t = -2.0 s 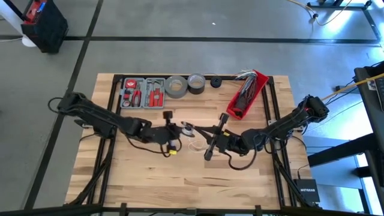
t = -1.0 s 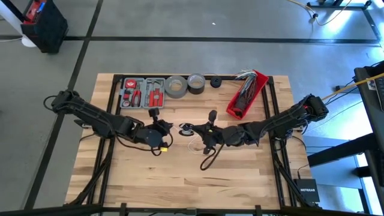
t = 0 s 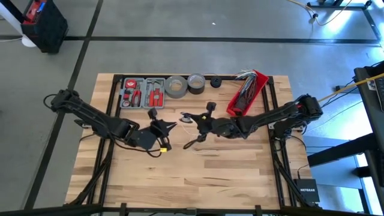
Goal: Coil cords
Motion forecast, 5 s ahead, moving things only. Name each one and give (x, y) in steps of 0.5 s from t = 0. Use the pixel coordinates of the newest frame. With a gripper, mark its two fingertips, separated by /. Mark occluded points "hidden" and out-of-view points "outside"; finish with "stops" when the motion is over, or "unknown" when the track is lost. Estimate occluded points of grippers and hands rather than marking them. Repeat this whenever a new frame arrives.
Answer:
black wire spool: (186, 118) (182, 120) (182, 116) (187, 115) (192, 122) (190, 129) (186, 126) (182, 120) (181, 116) (188, 115) (193, 119)
thin white wire: (194, 141) (195, 144) (194, 144) (195, 144) (194, 144) (185, 139) (184, 138) (186, 138) (186, 138) (188, 136) (188, 132)
robot's left gripper: (177, 123)/(177, 123) (189, 126)/(189, 126) (190, 121)/(190, 122) (190, 122)/(190, 123) (188, 121)/(188, 122) (175, 114)/(175, 114) (169, 117)/(169, 117) (184, 127)/(184, 128) (191, 123)/(191, 123) (192, 121)/(192, 122) (188, 120)/(188, 120)
robot's right gripper: (191, 115)/(191, 115) (186, 117)/(186, 117) (188, 112)/(188, 112) (194, 112)/(194, 112) (200, 121)/(200, 121) (196, 128)/(196, 128) (192, 120)/(192, 120) (189, 112)/(189, 112) (186, 114)/(186, 114) (194, 114)/(194, 114) (201, 116)/(201, 115)

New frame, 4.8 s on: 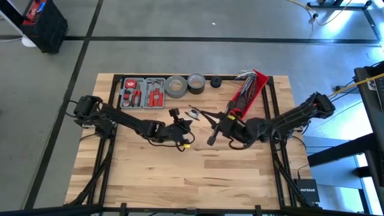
black wire spool: (193, 113) (194, 126) (189, 124) (188, 117) (185, 114) (188, 118) (188, 116) (188, 117) (188, 118) (187, 121) (186, 126)
thin white wire: (191, 133) (184, 130) (180, 130) (182, 127) (183, 128) (183, 132) (176, 131) (180, 131) (185, 131) (188, 131) (179, 129)
robot's left gripper: (191, 120)/(191, 120) (179, 117)/(179, 117) (169, 115)/(169, 115) (176, 118)/(176, 118) (184, 132)/(184, 132) (177, 130)/(178, 131) (167, 134)/(168, 140) (189, 131)/(190, 136) (192, 132)/(193, 137) (185, 123)/(185, 123) (174, 124)/(174, 124)
robot's right gripper: (201, 113)/(201, 113) (200, 124)/(200, 124) (194, 123)/(194, 123) (194, 114)/(194, 114) (190, 113)/(190, 113) (194, 116)/(194, 116) (194, 115)/(194, 115) (193, 116)/(193, 116) (193, 116)/(193, 116) (193, 120)/(193, 120) (190, 127)/(190, 127)

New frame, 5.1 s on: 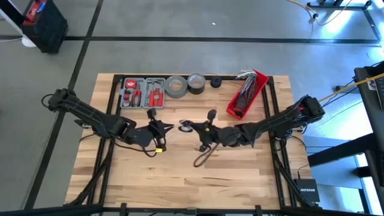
black wire spool: (185, 126) (181, 121) (182, 117) (179, 114) (180, 113) (180, 113) (180, 113) (180, 118) (179, 125) (180, 121) (179, 118)
robot's left gripper: (174, 125)/(174, 125) (182, 127)/(182, 127) (188, 124)/(188, 125) (188, 124)/(188, 125) (181, 131)/(182, 133) (182, 126)/(184, 131) (183, 126)/(183, 129) (178, 119)/(179, 120) (165, 112)/(166, 112) (168, 121)/(168, 121) (186, 125)/(186, 126)
robot's right gripper: (190, 124)/(190, 123) (187, 118)/(187, 117) (187, 115)/(187, 114) (185, 113)/(185, 113) (187, 112)/(187, 112) (187, 112)/(187, 112) (187, 113)/(187, 112) (186, 118)/(186, 118) (184, 125)/(184, 125) (185, 119)/(185, 118) (183, 115)/(183, 115)

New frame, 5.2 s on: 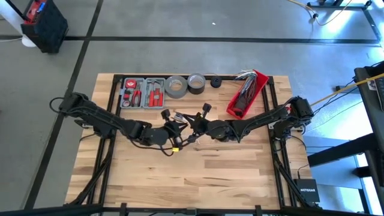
black wire spool: (179, 117) (184, 117) (189, 116) (187, 116) (183, 116) (179, 116) (180, 115) (185, 112) (188, 112) (190, 123) (186, 119)
thin white wire: (185, 131) (186, 132) (188, 133) (188, 135) (188, 137) (188, 139) (188, 134) (186, 123) (188, 120) (184, 119) (184, 119)
robot's left gripper: (187, 124)/(188, 124) (189, 123)/(189, 124) (185, 123)/(185, 123) (173, 117)/(173, 117) (180, 127)/(180, 127) (189, 130)/(189, 130) (189, 128)/(189, 128) (188, 127)/(188, 127) (187, 126)/(187, 126) (175, 116)/(175, 116) (178, 122)/(178, 122)
robot's right gripper: (184, 114)/(184, 114) (192, 106)/(192, 106) (196, 110)/(196, 110) (196, 125)/(196, 125) (189, 117)/(189, 117) (184, 113)/(184, 113) (186, 111)/(186, 111) (193, 109)/(193, 109) (194, 110)/(194, 110) (195, 120)/(195, 120) (193, 114)/(193, 113)

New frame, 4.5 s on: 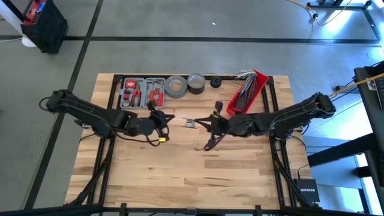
black wire spool: (190, 123) (186, 119) (183, 116) (181, 111) (177, 111) (177, 112) (182, 123) (187, 129) (184, 125) (181, 121) (180, 118)
thin white wire: (184, 119) (184, 119) (183, 119) (182, 115) (179, 113) (178, 115) (181, 123) (185, 129) (183, 126) (180, 122) (180, 119)
robot's left gripper: (175, 116)/(175, 116) (178, 122)/(178, 122) (189, 124)/(189, 124) (190, 122)/(190, 122) (190, 123)/(190, 123) (188, 123)/(188, 123) (180, 119)/(180, 119) (172, 118)/(172, 118) (174, 122)/(174, 122) (185, 126)/(185, 126) (187, 124)/(187, 124)
robot's right gripper: (195, 120)/(195, 120) (193, 114)/(193, 113) (188, 113)/(188, 113) (186, 107)/(186, 107) (183, 109)/(183, 109) (185, 109)/(185, 108) (187, 124)/(187, 124) (192, 128)/(192, 128) (191, 116)/(191, 116) (186, 116)/(186, 116) (183, 116)/(183, 116)

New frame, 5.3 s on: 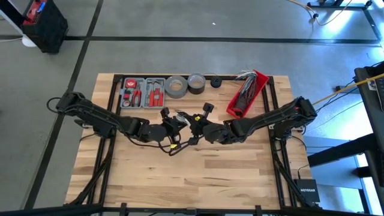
black wire spool: (182, 117) (183, 116) (193, 119) (190, 124) (186, 128) (185, 129) (185, 128) (185, 127) stops
thin white wire: (182, 118) (183, 116) (193, 120) (189, 125) (186, 129) (185, 130) (185, 130) (185, 128) (186, 126) stops
robot's left gripper: (187, 124)/(187, 124) (184, 124)/(184, 124) (176, 126)/(176, 126) (172, 126)/(172, 126) (176, 126)/(176, 126) (182, 134)/(182, 134) (183, 134)/(182, 137) (183, 129)/(183, 133) (183, 125)/(183, 129) (184, 122)/(184, 126) (184, 123)/(184, 123)
robot's right gripper: (185, 115)/(186, 114) (188, 113)/(188, 113) (197, 117)/(197, 117) (191, 130)/(191, 130) (187, 131)/(187, 130) (188, 134)/(188, 130) (192, 132)/(192, 128) (193, 131)/(193, 128) stops

